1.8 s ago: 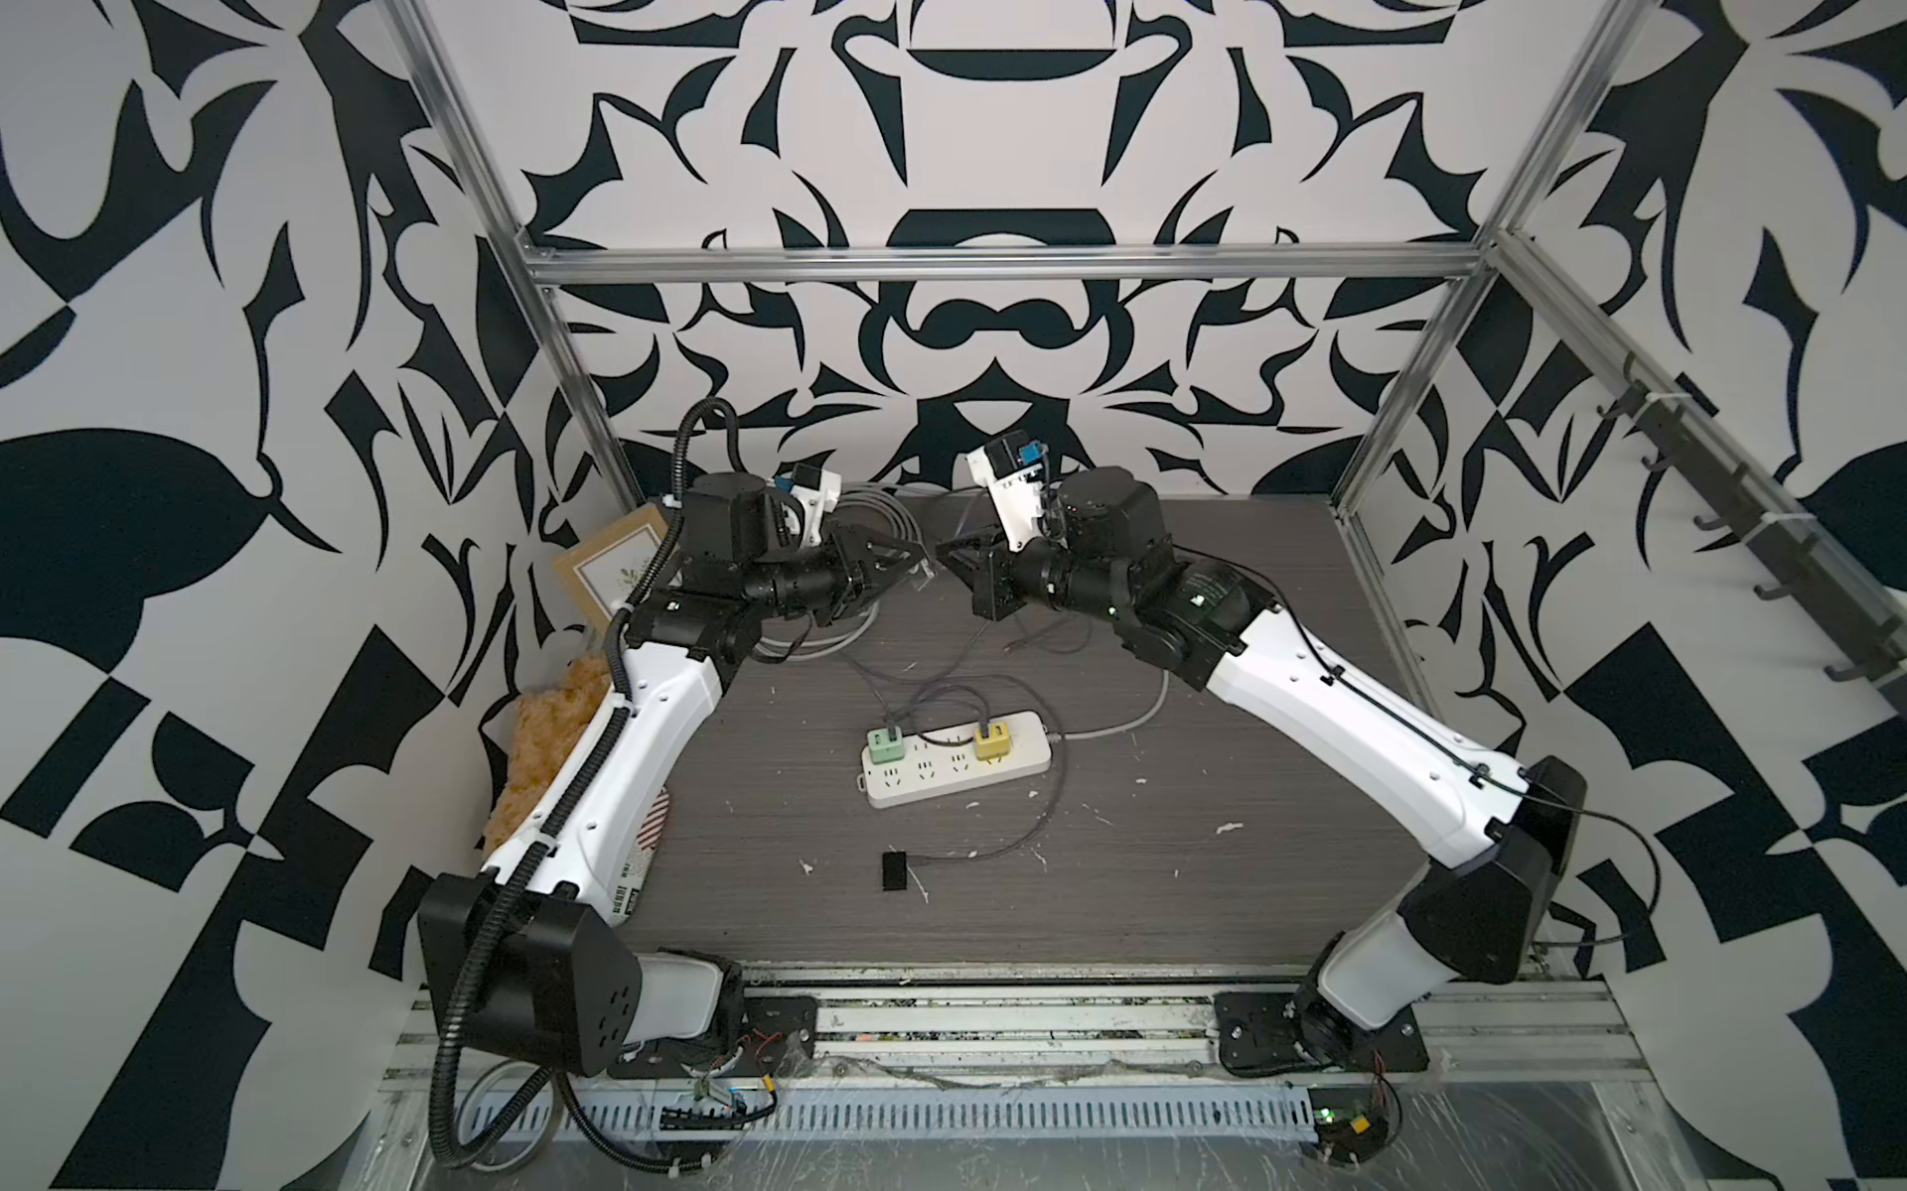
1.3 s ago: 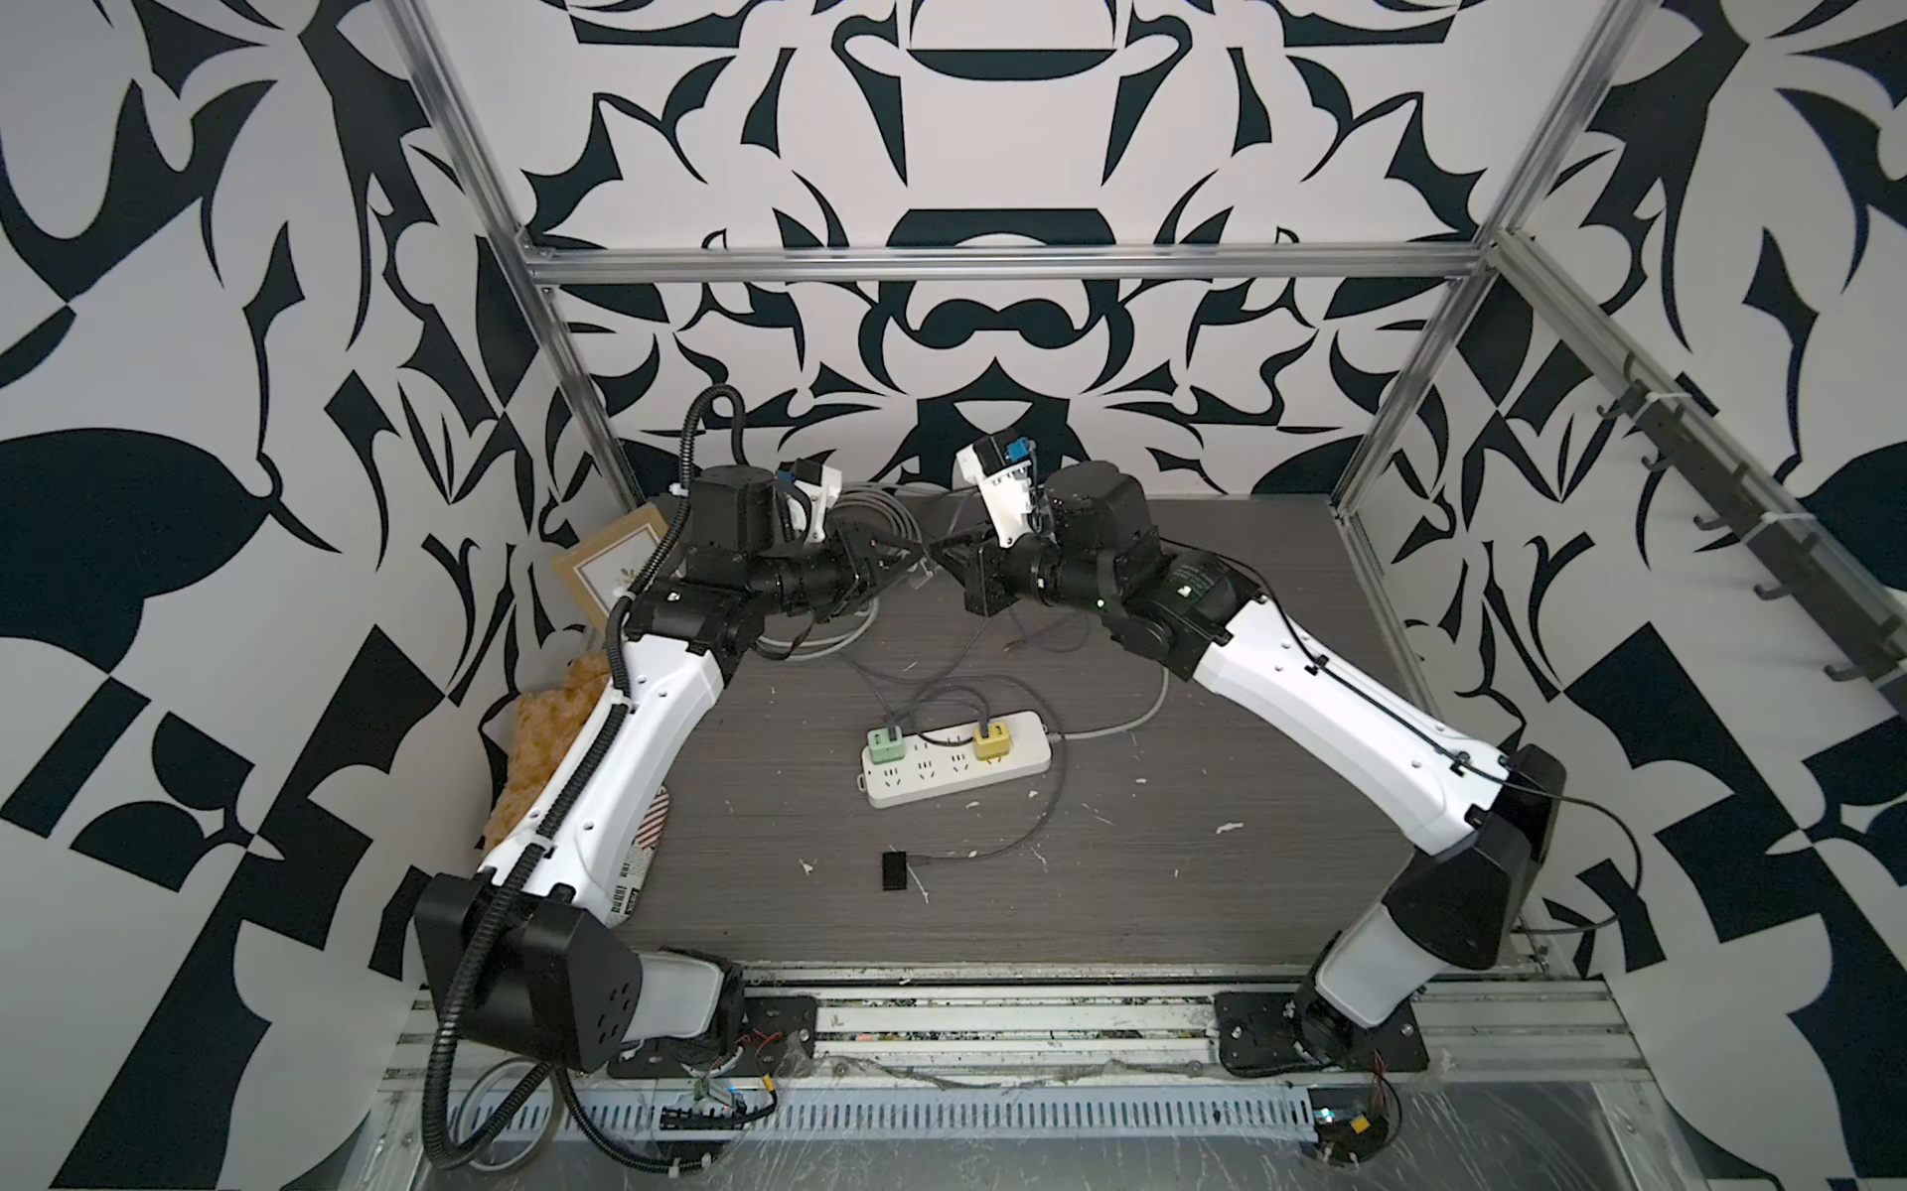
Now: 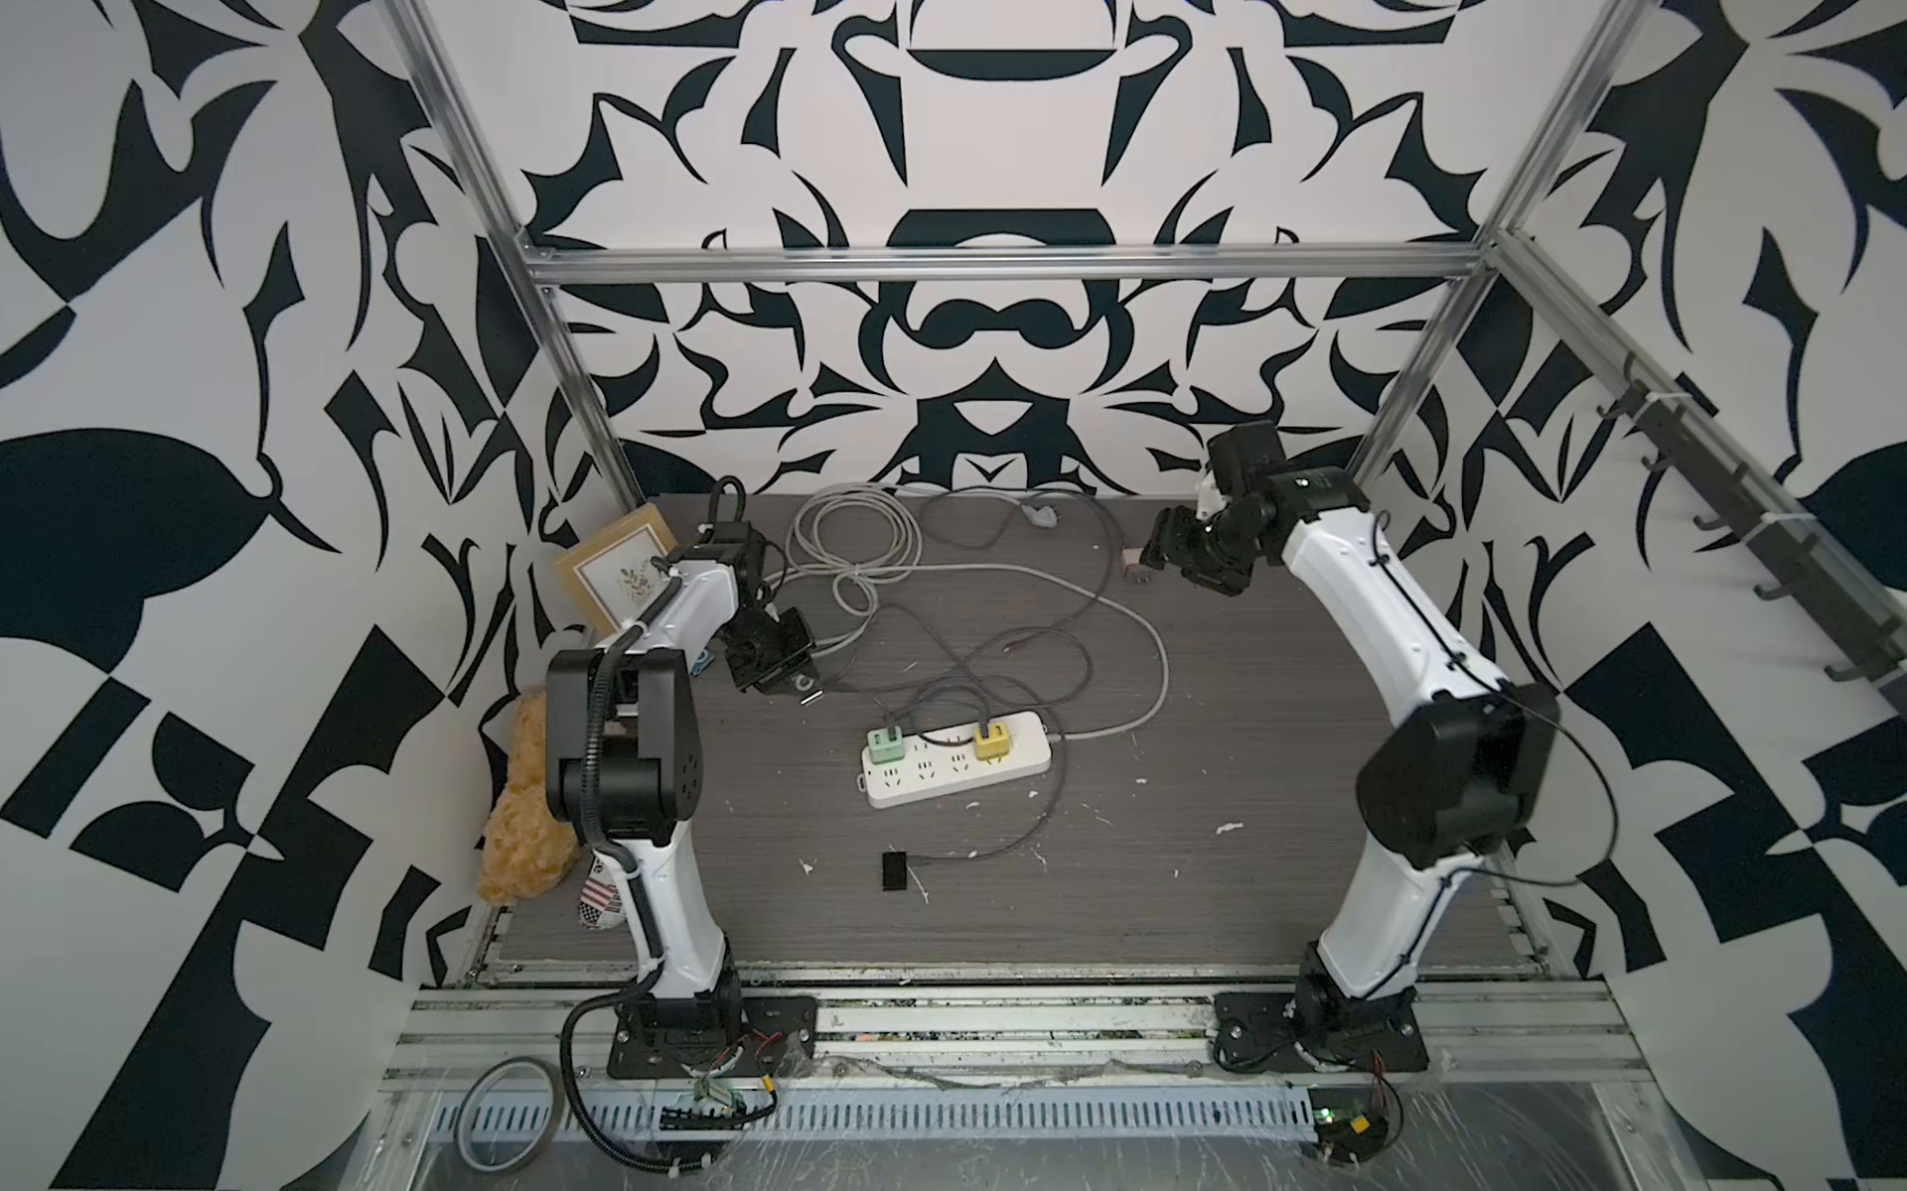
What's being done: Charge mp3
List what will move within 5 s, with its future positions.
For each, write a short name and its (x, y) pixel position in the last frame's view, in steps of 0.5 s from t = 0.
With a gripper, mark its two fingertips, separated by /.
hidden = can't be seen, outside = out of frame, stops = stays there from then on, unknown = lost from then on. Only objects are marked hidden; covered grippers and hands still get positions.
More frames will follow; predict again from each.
silver mp3 player: (805, 688) (819, 709) (828, 721) (828, 721) (828, 721) (828, 721) (828, 721) (828, 721) (828, 721) (828, 721) hidden
pink usb charger: (1132, 557) hidden hidden hidden hidden (1197, 531) (1152, 566) (1130, 577) (1120, 587) hidden hidden
robot's left gripper: (798, 688)/(815, 677) (783, 691)/(829, 663) (794, 641)/(838, 605) (798, 626)/(838, 588) (939, 580)/(977, 540) (1095, 562)/(1125, 524) (1113, 568)/(1144, 537) (1115, 580)/(1145, 557) (1121, 587)/(1136, 578) (1097, 592)/(1111, 587) (1002, 631)/(1015, 638)
robot's right gripper: (1139, 554)/(1184, 571) (1117, 567)/(1160, 569) (1119, 574)/(1157, 573) (1121, 552)/(1144, 552) (1162, 547)/(1190, 550) (1184, 549)/(1215, 552) (1135, 571)/(1165, 570) (1113, 588)/(1142, 584) (1102, 596)/(1130, 590) (1083, 609)/(1129, 601) (1112, 630)/(1152, 623)

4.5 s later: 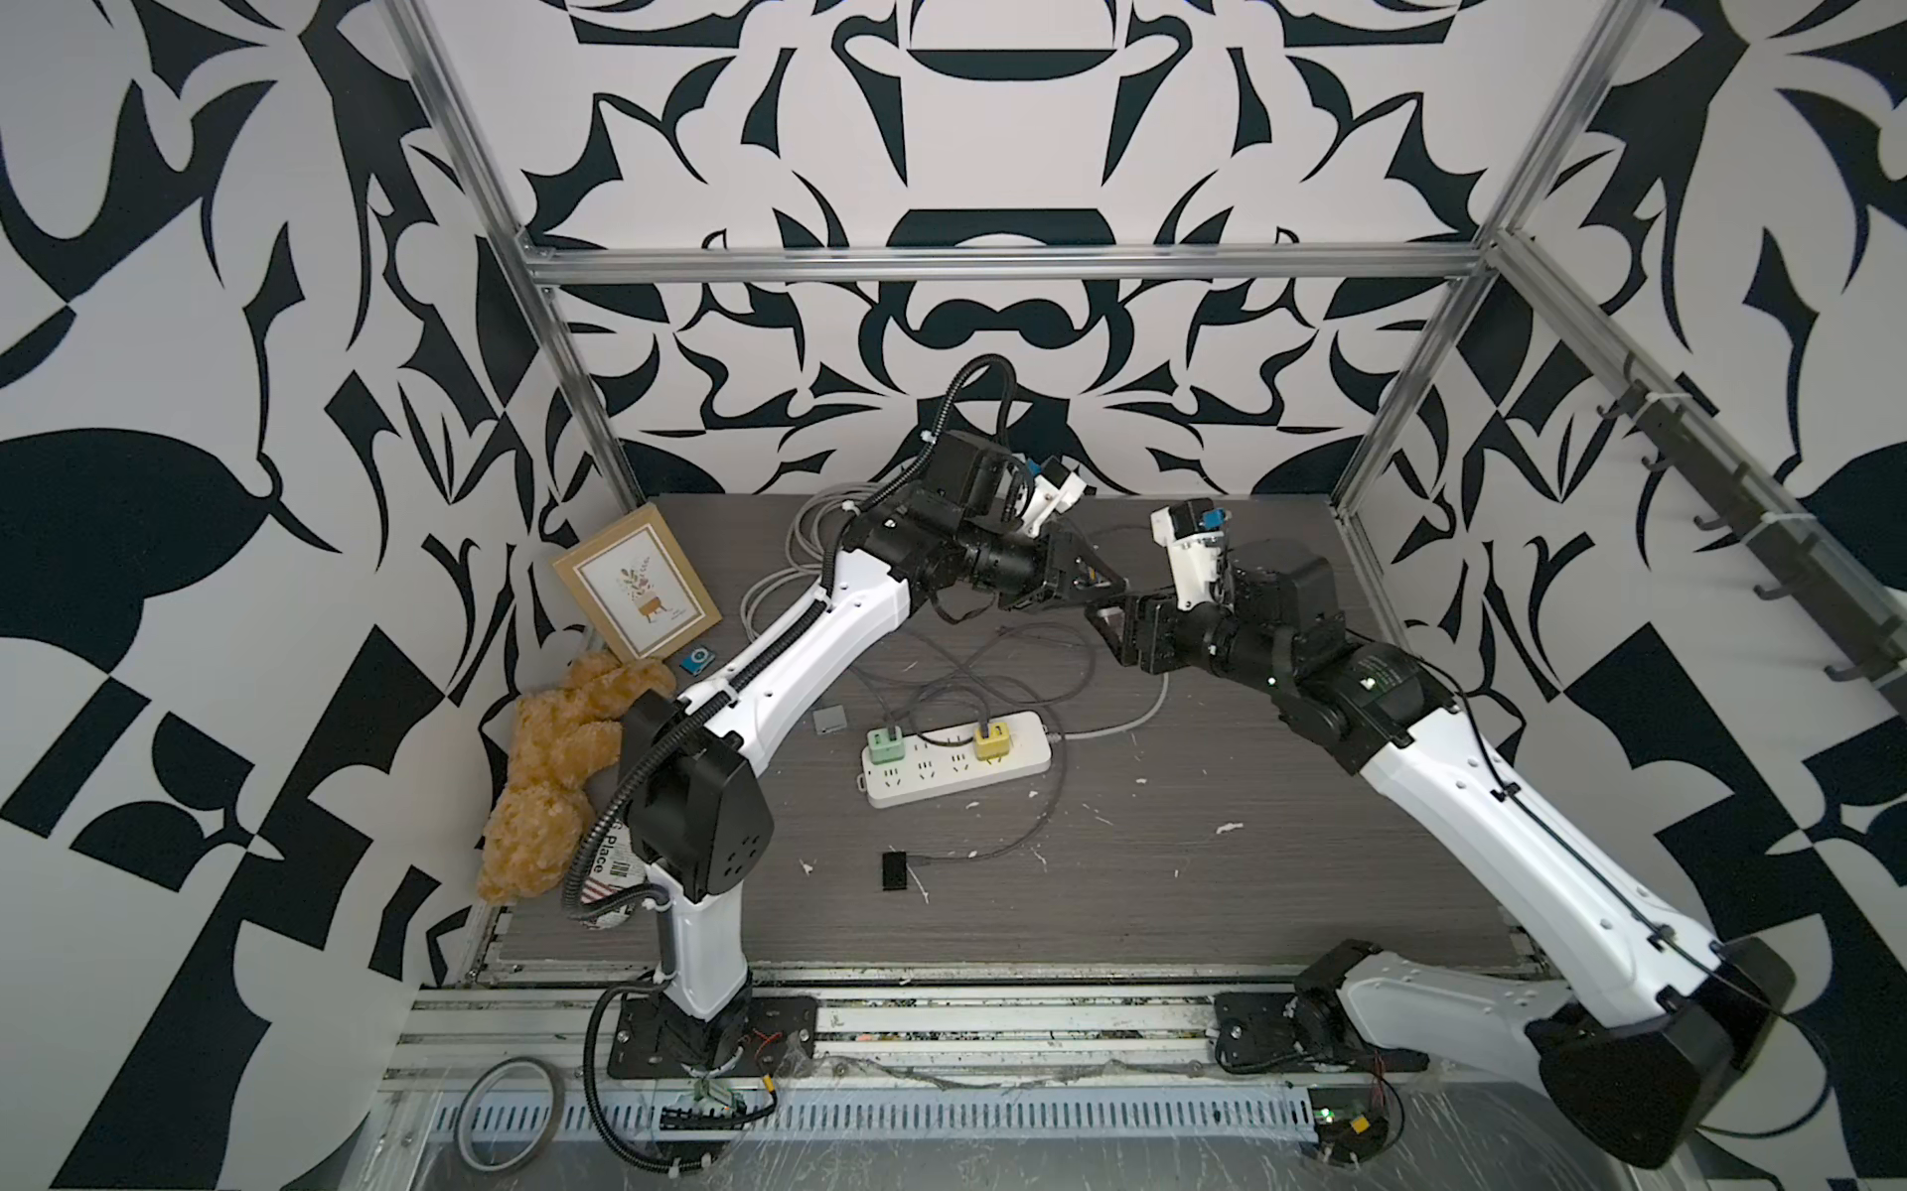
robot's left gripper: (1103, 593)/(1117, 587) (1007, 620)/(1020, 627) (959, 722)/(971, 738) (979, 707)/(987, 727) (994, 710)/(998, 732) (1006, 712)/(1009, 735) (1012, 713)/(1014, 734) (996, 687)/(1010, 749) (988, 701)/(999, 742) stops
robot's right gripper: (1087, 607)/(1130, 600) (1111, 630)/(1151, 622) (1054, 654)/(1082, 660) (1027, 704)/(1040, 686) (1015, 722)/(1015, 690) (1007, 743)/(1005, 705) (1007, 745)/(1005, 725) (1007, 729)/(1006, 708) stops

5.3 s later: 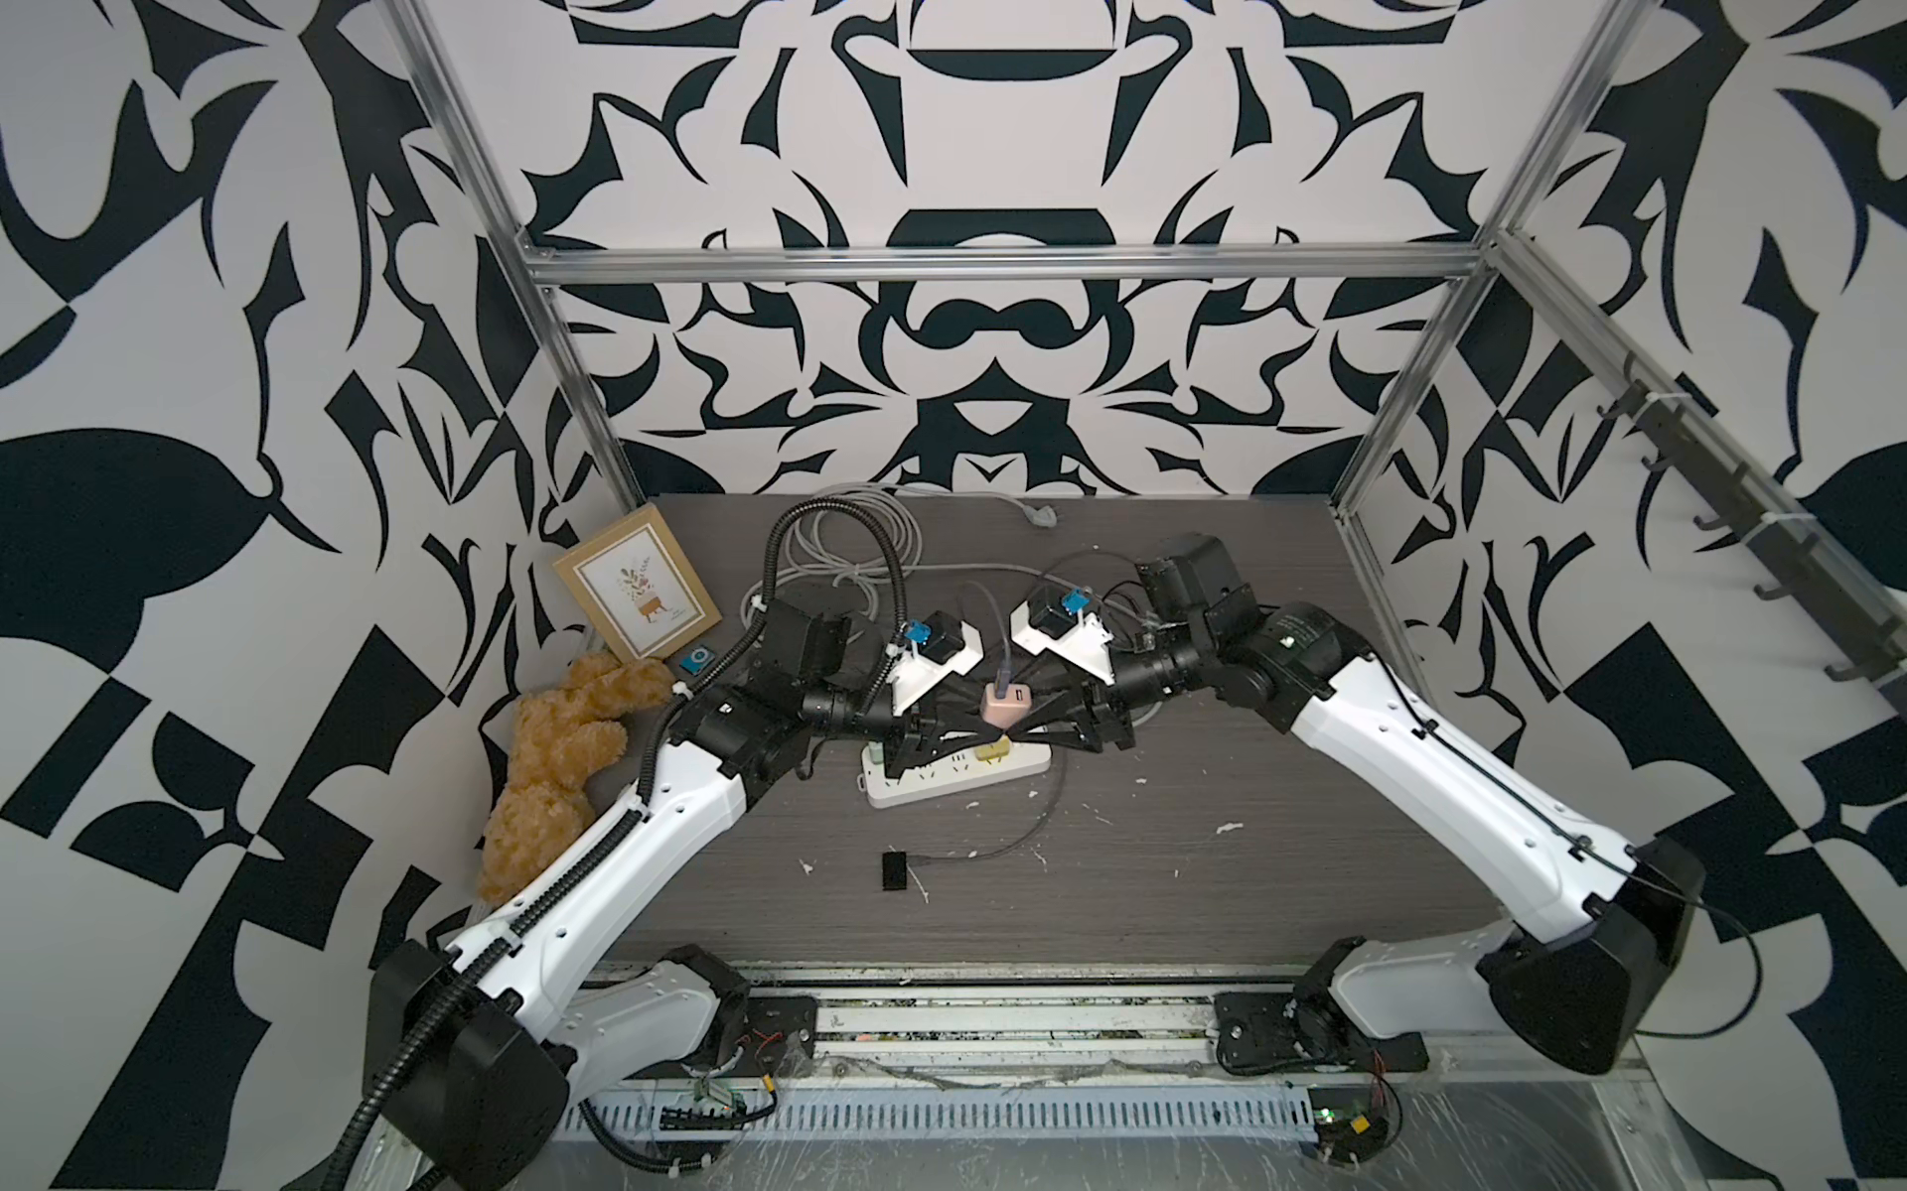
pink usb charger: (1007, 706) (1002, 707) (999, 710) (1002, 716) (993, 716) (944, 727) (921, 760) (922, 754) (927, 750) hidden hidden
robot's left gripper: (993, 709)/(998, 732) (989, 712)/(994, 736) (992, 711)/(995, 734) (992, 715)/(996, 738) (912, 712)/(946, 765) (778, 761)/(850, 763) (737, 735)/(821, 727) stops
robot's right gripper: (1009, 734)/(1007, 693) (1005, 729)/(1001, 691) (1002, 723)/(998, 693) (1002, 719)/(999, 700) (997, 714)/(996, 695) (932, 737)/(930, 720) (915, 765)/(913, 748) (909, 762)/(907, 744) (921, 757)/(917, 739) stops

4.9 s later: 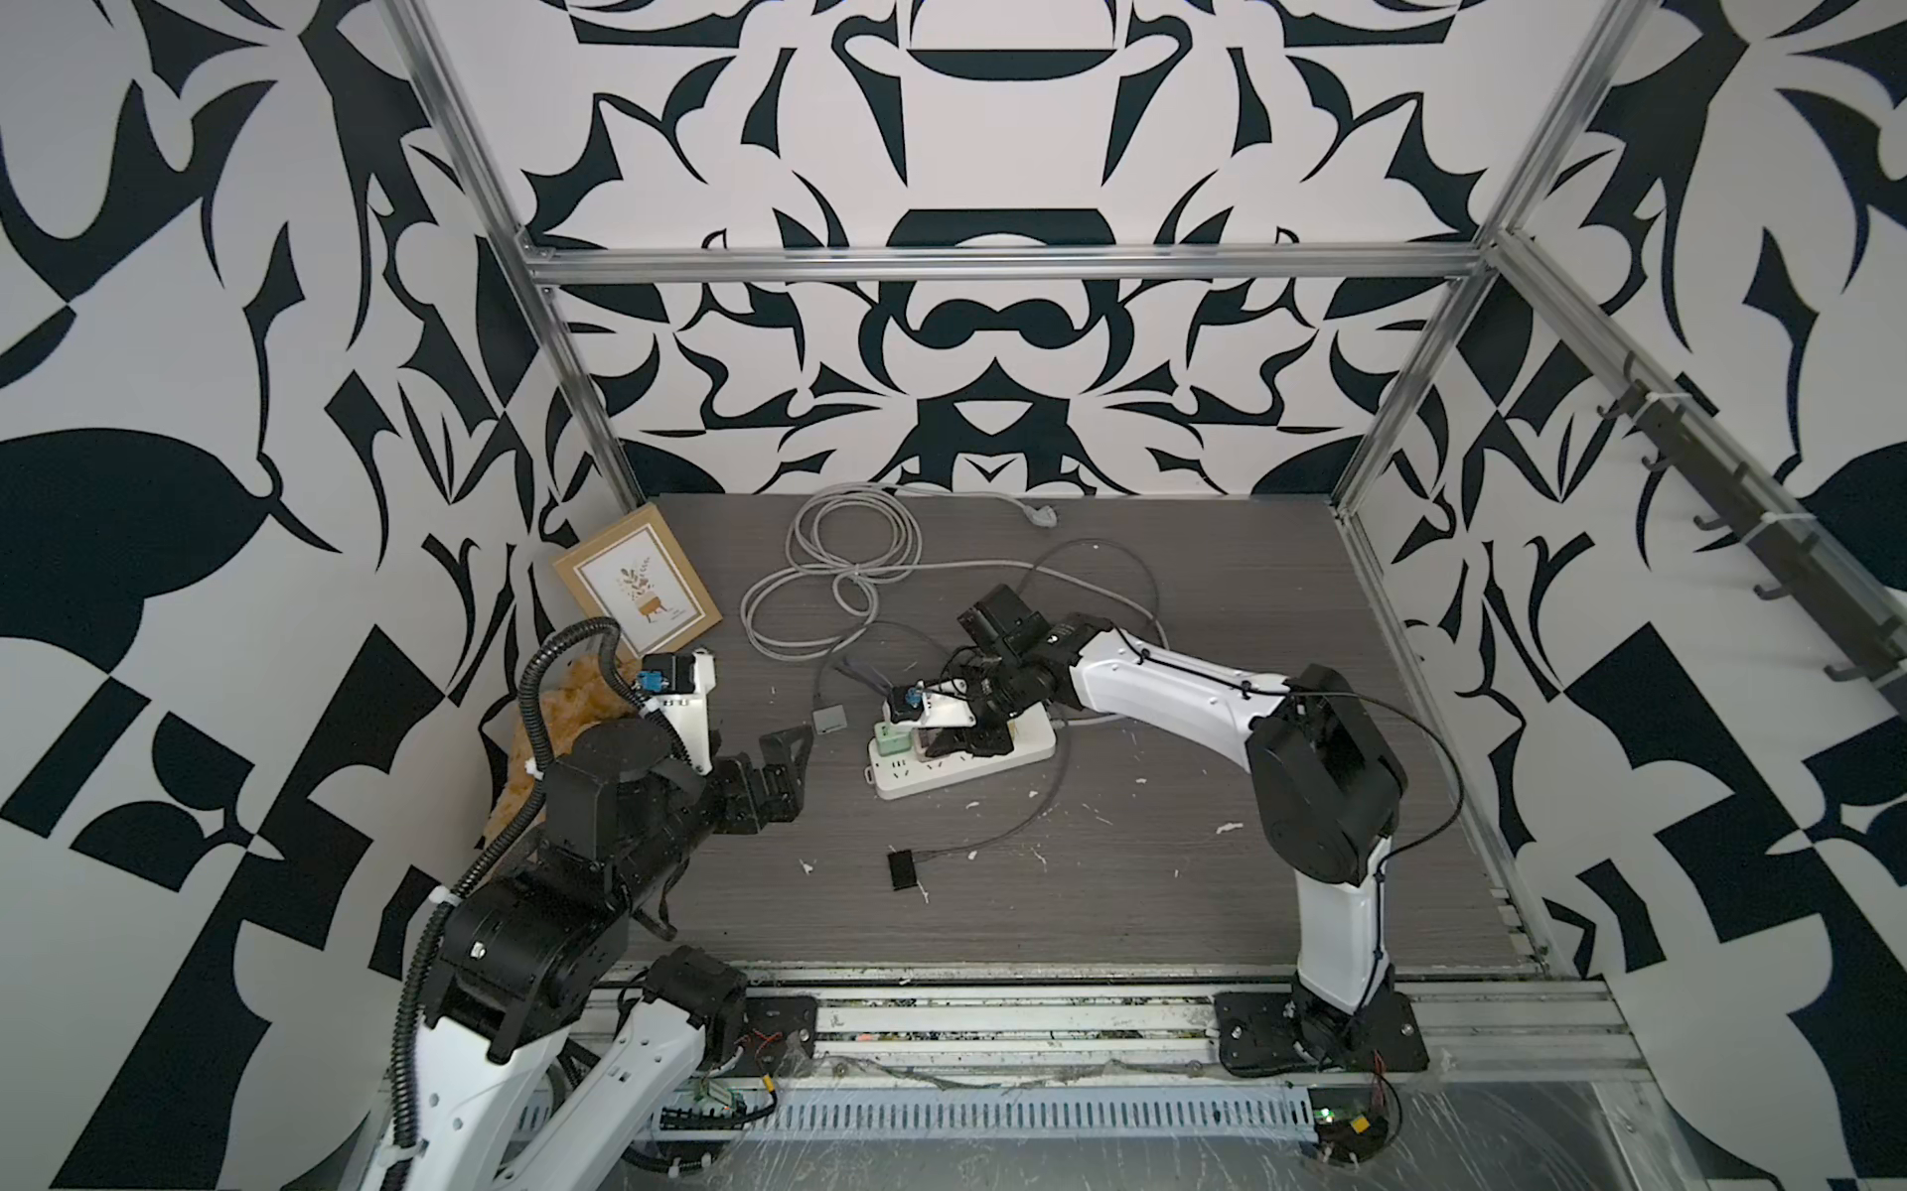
robot's left gripper: (722, 735)/(811, 732) (722, 736)/(810, 734) (724, 736)/(812, 734) (737, 733)/(822, 735) (755, 721)/(837, 725) (757, 722)/(838, 727) (768, 736)/(846, 741) (770, 770)/(844, 771) stops

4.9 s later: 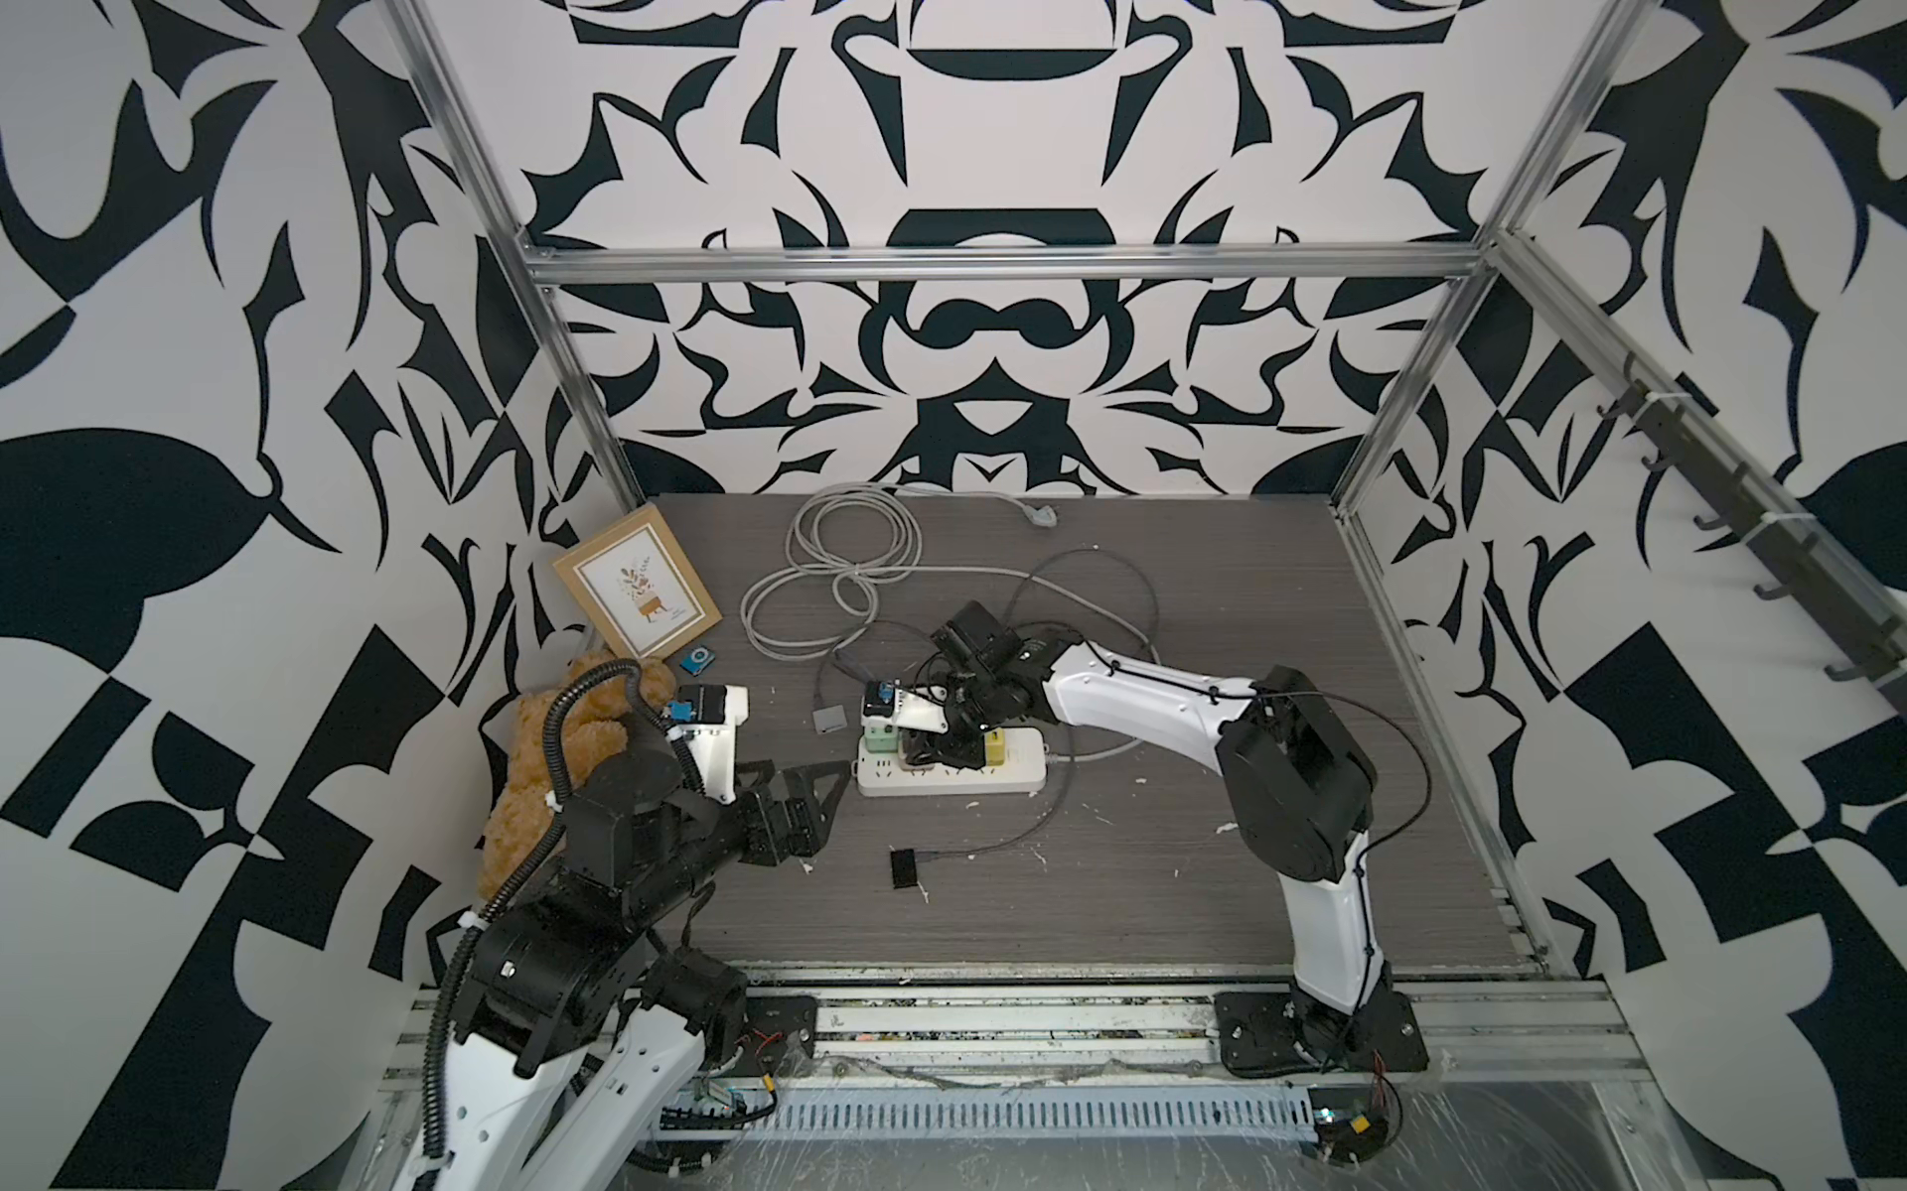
pink usb charger: (918, 753) hidden hidden hidden hidden (953, 816) hidden (953, 810) stops
white power strip: (950, 762) (947, 764) (947, 765) (959, 770) (979, 786) (984, 808) stops
robot's right gripper: (912, 774)/(912, 756) (900, 760)/(903, 742) (903, 762)/(910, 735) (902, 778)/(925, 725) (907, 804)/(940, 763) (908, 808)/(953, 791) (901, 805)/(950, 798) (935, 814)/(976, 814) (974, 825)/(974, 825) (957, 806)/(957, 806) (950, 804)/(950, 804)

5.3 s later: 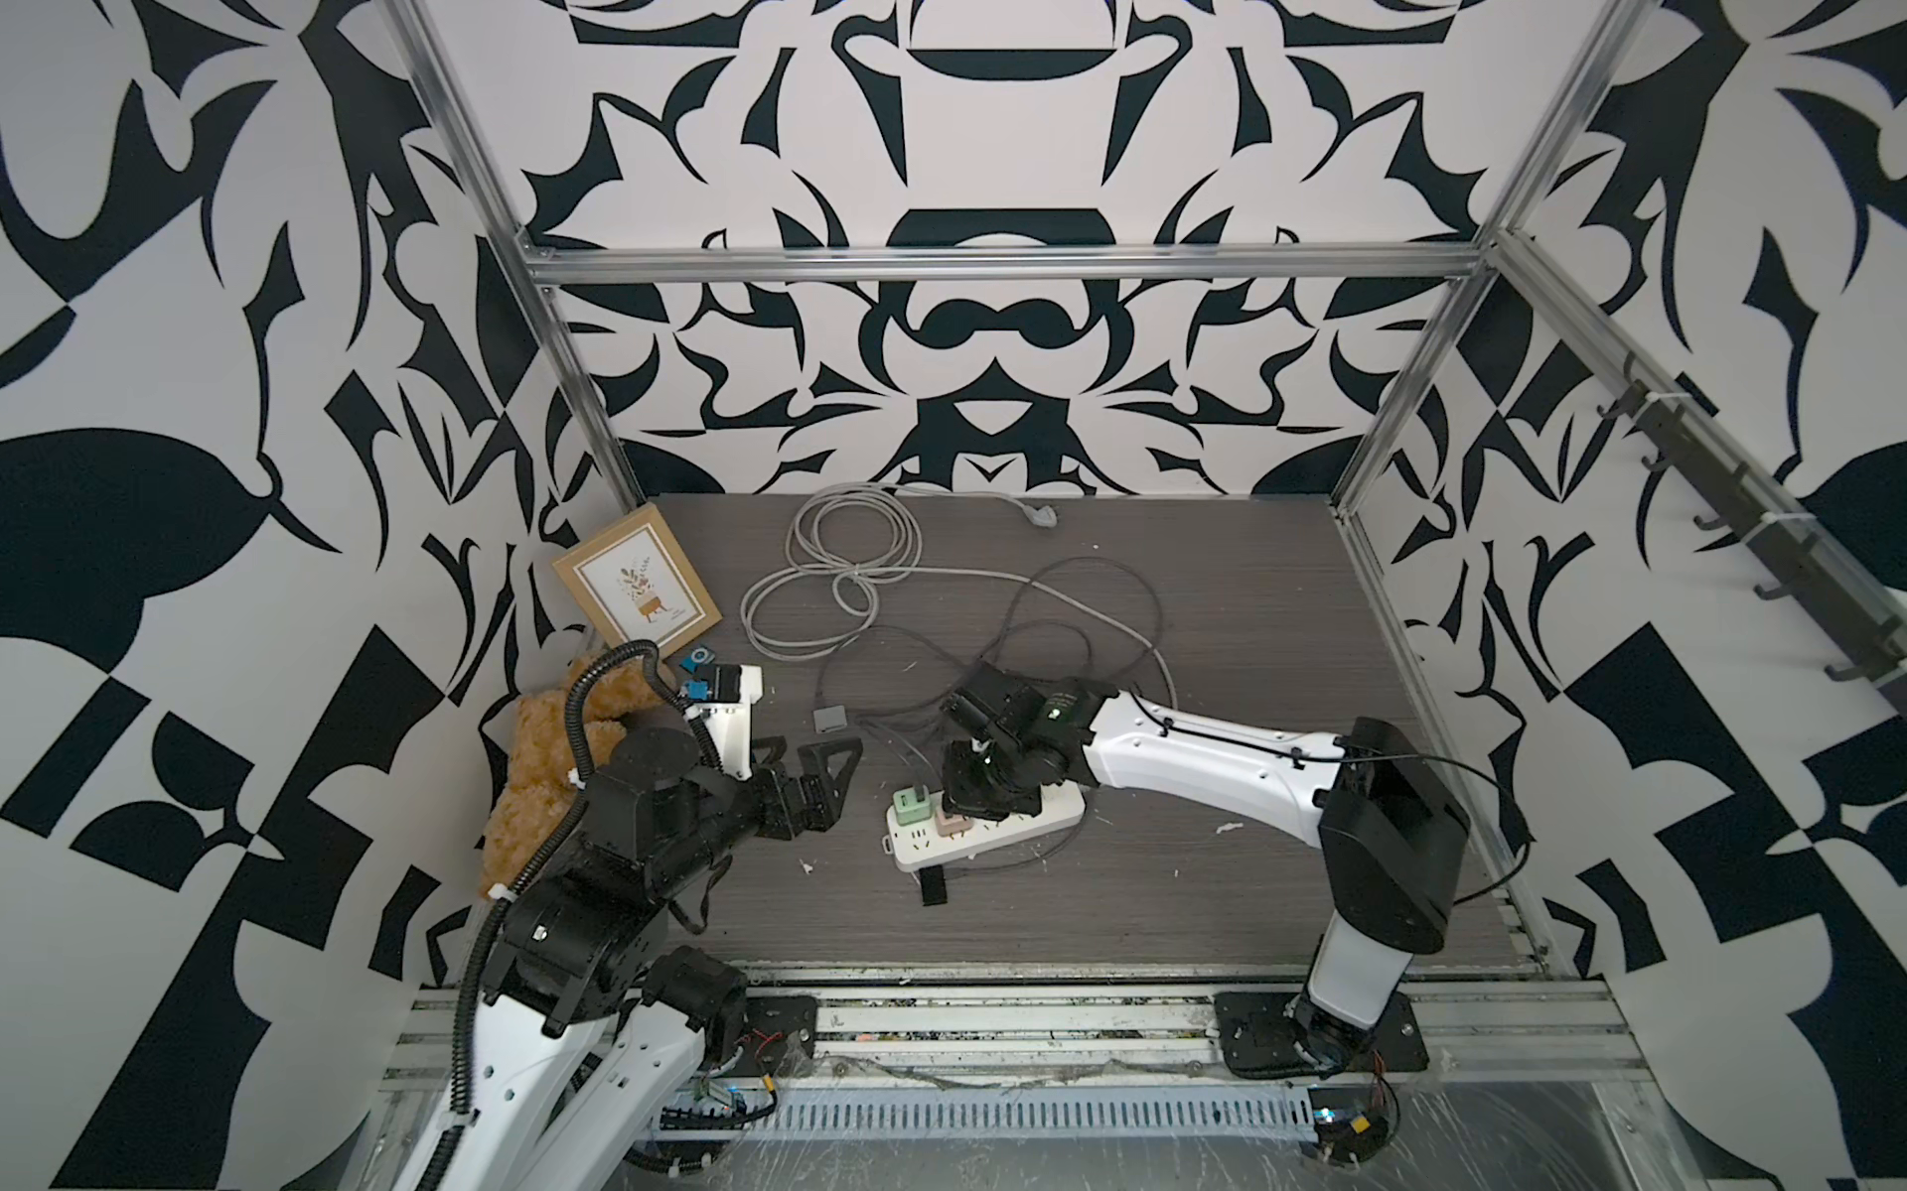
robot's left gripper: (788, 742)/(861, 745) (787, 743)/(861, 746) (789, 750)/(862, 752) (788, 752)/(861, 753) (792, 746)/(865, 747) (796, 724)/(869, 726) (837, 686)/(906, 697) stops
robot's right gripper: (954, 808)/(954, 808) (952, 812)/(952, 812) (944, 810)/(944, 810) (943, 807)/(943, 807) (921, 767)/(921, 767) (989, 696)/(1028, 702) (1033, 658)/(1053, 646) (1017, 665)/(1031, 652) (1005, 672)/(1019, 659) (1005, 676)/(1015, 666) (1017, 647)/(1019, 644)

